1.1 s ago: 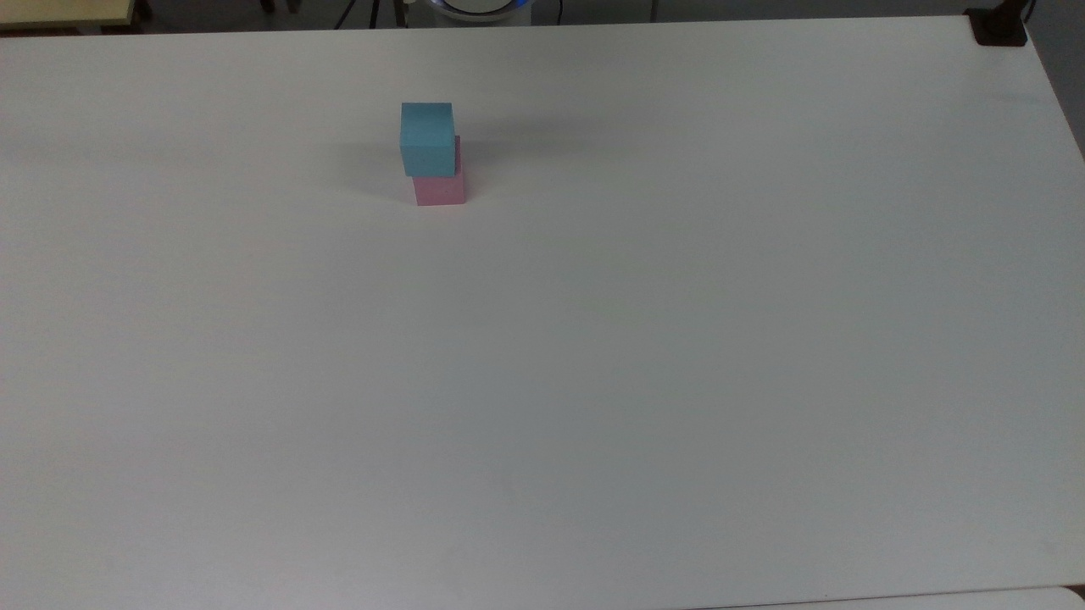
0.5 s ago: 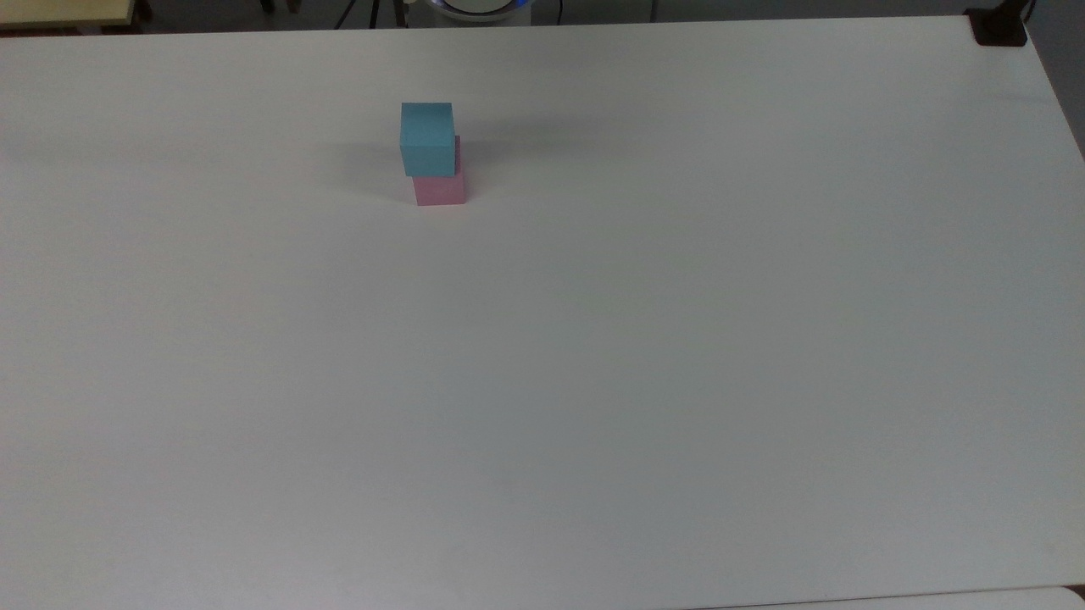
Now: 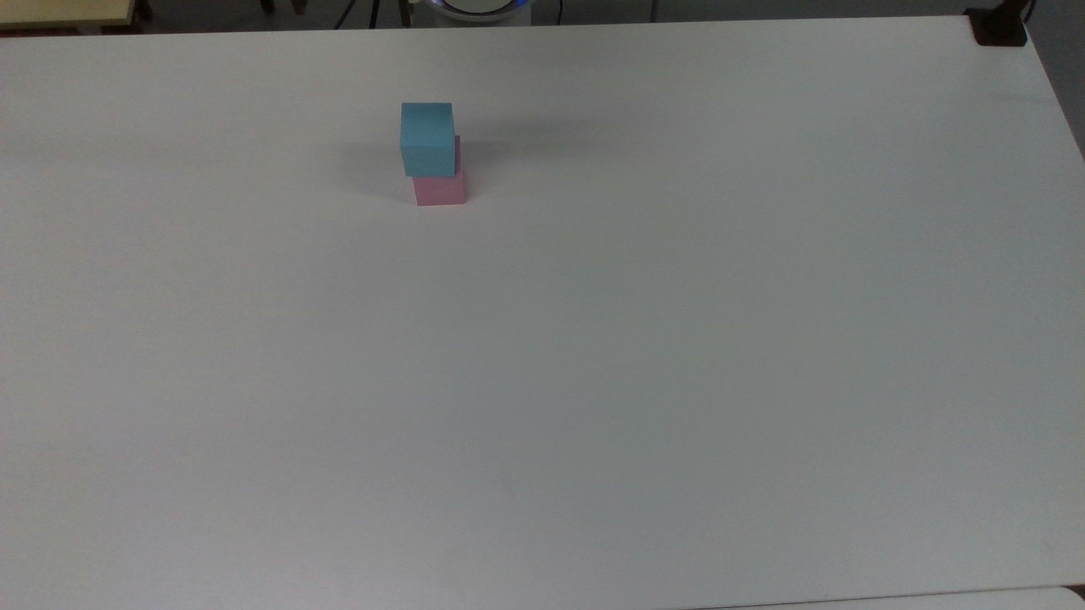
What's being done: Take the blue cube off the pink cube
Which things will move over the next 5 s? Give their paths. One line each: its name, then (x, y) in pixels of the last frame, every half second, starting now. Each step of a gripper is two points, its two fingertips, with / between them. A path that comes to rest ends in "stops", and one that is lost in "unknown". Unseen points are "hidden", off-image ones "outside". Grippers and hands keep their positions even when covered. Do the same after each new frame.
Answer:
blue cube: (427, 139) (427, 139) (427, 139) (427, 139) (427, 139) (427, 139) (427, 139) (426, 140) (407, 148) (372, 203) (372, 290)
gripper: (304, 7)/(400, 17) (303, 10)/(400, 14) outside (338, 37)/(421, 25) (365, 81)/(443, 77) (384, 115)/(459, 113) (393, 126)/(465, 123) (403, 134)/(456, 132) (383, 134)/(435, 133) (340, 198)/(396, 198) (347, 288)/(399, 289)

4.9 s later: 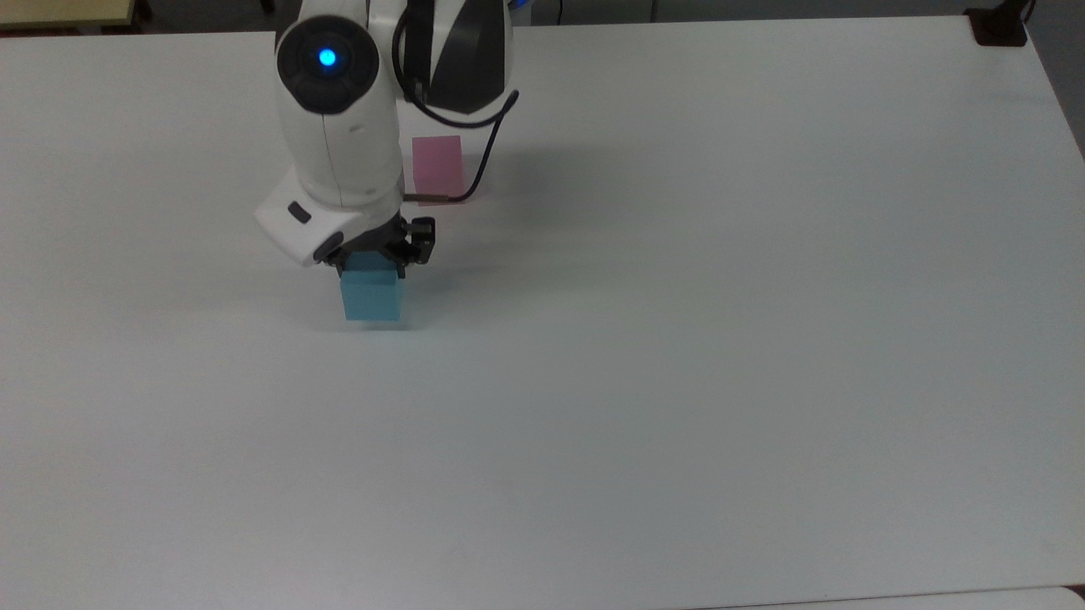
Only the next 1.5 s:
blue cube: (371, 281) (374, 313) stops
gripper: (344, 271)/(397, 271) (339, 298)/(410, 302) (307, 253)/(388, 268) (273, 28)/(363, 51)

